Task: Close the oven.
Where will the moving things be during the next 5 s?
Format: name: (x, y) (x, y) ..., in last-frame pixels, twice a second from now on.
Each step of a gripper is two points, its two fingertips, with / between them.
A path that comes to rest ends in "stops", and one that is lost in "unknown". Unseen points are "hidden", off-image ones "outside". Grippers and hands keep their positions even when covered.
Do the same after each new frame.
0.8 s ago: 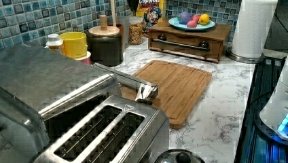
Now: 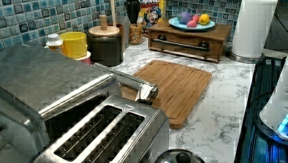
toaster oven glass door: (121, 86) (121, 86) (121, 86) (121, 86) (121, 86) (121, 85) (120, 85) (120, 84) (119, 81) (115, 76) (108, 73)
black robot gripper: (132, 23)/(135, 23) (139, 37)/(142, 37) (144, 47)/(147, 48) (144, 63)/(147, 64) (139, 78)/(141, 80) (134, 79)/(137, 80) (133, 78)/(136, 79) (132, 77)/(135, 78) (129, 73)/(132, 74) (123, 64)/(126, 65) (114, 59)/(117, 61)

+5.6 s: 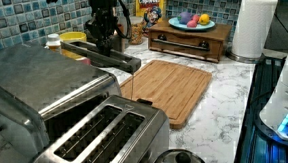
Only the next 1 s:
toaster oven glass door: (100, 70) (92, 68) (88, 68)
black robot gripper: (103, 55)/(106, 56) (90, 55)/(94, 56) (82, 54)/(86, 55)

